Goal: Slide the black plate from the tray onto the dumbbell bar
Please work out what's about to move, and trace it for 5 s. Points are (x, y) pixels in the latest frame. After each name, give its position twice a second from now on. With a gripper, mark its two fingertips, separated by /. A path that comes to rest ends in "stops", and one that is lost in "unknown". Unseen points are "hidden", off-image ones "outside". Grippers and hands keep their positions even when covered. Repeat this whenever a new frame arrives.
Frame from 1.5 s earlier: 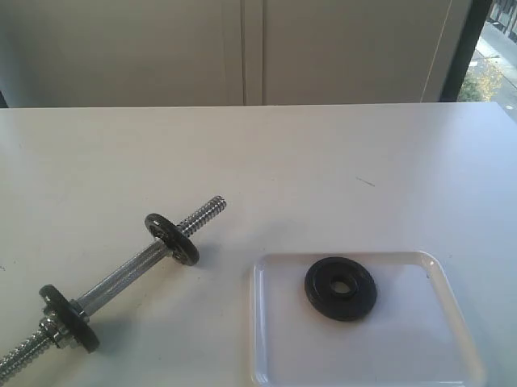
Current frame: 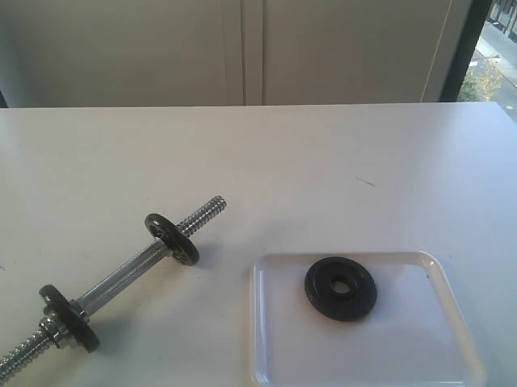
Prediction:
robot's left gripper: outside outside outside outside outside outside outside outside (74, 193)/(76, 193) (115, 231)/(136, 243) (114, 255)/(149, 279)

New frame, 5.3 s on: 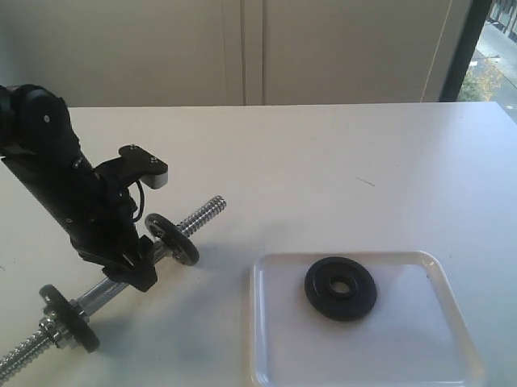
robot's left gripper: (119, 261)/(153, 286) (117, 271)/(149, 297) (118, 271)/(142, 293) (119, 270)/(142, 291) (120, 274)/(142, 294) (123, 275)/(140, 290) (120, 266)/(137, 282) (129, 275)/(144, 291) stops
robot's right gripper: outside outside outside outside outside outside outside outside outside outside (460, 188)/(460, 188)

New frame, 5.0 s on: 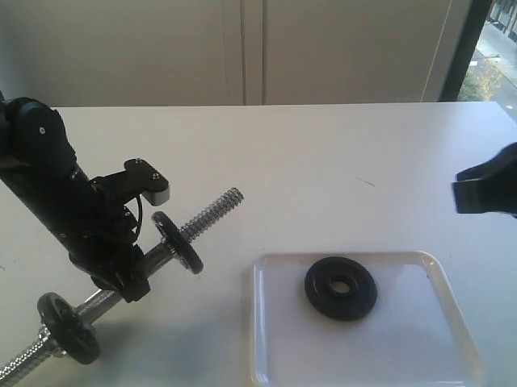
black weight plate: (341, 289) (341, 289) (341, 289) (341, 289) (341, 289) (341, 289) (341, 289) (341, 289) (340, 289) (343, 289) (343, 249)
robot's right gripper: (460, 188)/(460, 188) (378, 251)/(378, 251) (347, 256)/(348, 256) (320, 266)/(349, 250) (294, 262)/(365, 239) (300, 274)/(372, 250) (304, 286)/(374, 264) (302, 301)/(370, 280) (304, 304)/(368, 287) (304, 299)/(369, 284) (300, 249)/(369, 237)

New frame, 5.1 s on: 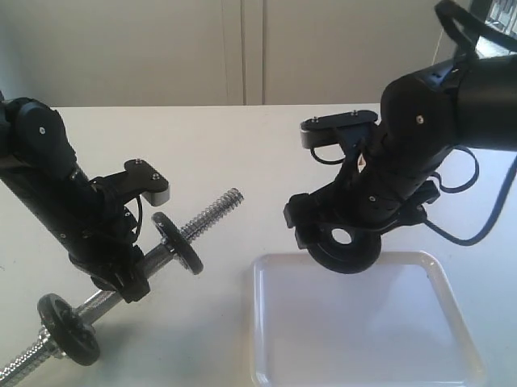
black weight plate: (343, 239) (348, 225) (352, 210) (334, 206) (301, 181) (259, 192) (247, 190) (243, 190) (253, 184) (263, 200) (250, 198)
robot's right gripper: (300, 241)/(370, 230) (310, 225)/(380, 216) (312, 203)/(375, 211) (303, 188)/(346, 214) (283, 155)/(307, 199) (240, 164)/(269, 206) (224, 163)/(255, 205) (221, 163)/(251, 206) (226, 158)/(253, 203) (242, 170)/(270, 218) (228, 168)/(255, 218)

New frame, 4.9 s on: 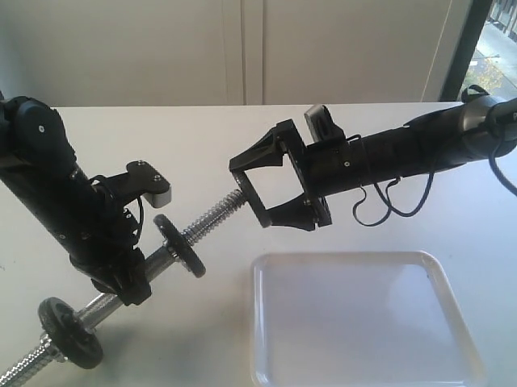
black weight plate: (252, 198) (240, 198) (239, 204) (233, 214) (215, 234) (209, 237) (200, 235) (197, 245) (198, 244) (200, 248) (202, 253)
robot's right gripper: (231, 168)/(258, 217) (217, 168)/(244, 217) (213, 171)/(241, 220) (209, 186)/(241, 231) (189, 205)/(225, 248) (177, 211)/(215, 254) (173, 213)/(214, 257) (194, 234)/(236, 270) (205, 252)/(249, 281) (240, 261)/(241, 262) (260, 192)/(260, 193)

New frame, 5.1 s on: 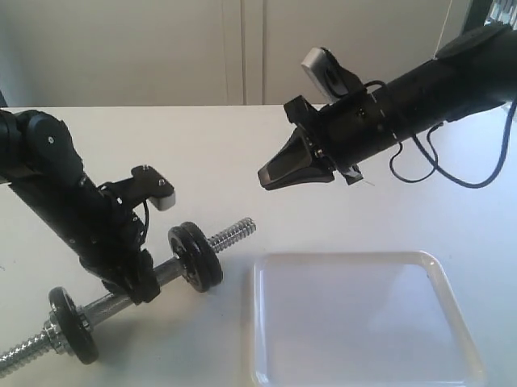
black weight plate: (202, 254) (216, 271) (216, 272) (211, 264) (208, 260) stops
chrome dumbbell bar with plates: (128, 294) (135, 305) (136, 306) (132, 296) stops
robot's left gripper: (140, 282)/(155, 300) (144, 254)/(178, 285) (143, 256)/(177, 287) (143, 258)/(176, 290) (137, 265)/(166, 290) (120, 199)/(123, 201) (30, 185)/(33, 187) outside outside outside outside
robot's right gripper: (260, 183)/(260, 183) (262, 127)/(262, 127) (264, 109)/(264, 109) (264, 109)/(264, 109) (264, 108)/(264, 108) (279, 85)/(279, 85) (398, 98)/(398, 98) (423, 107)/(423, 107) stops

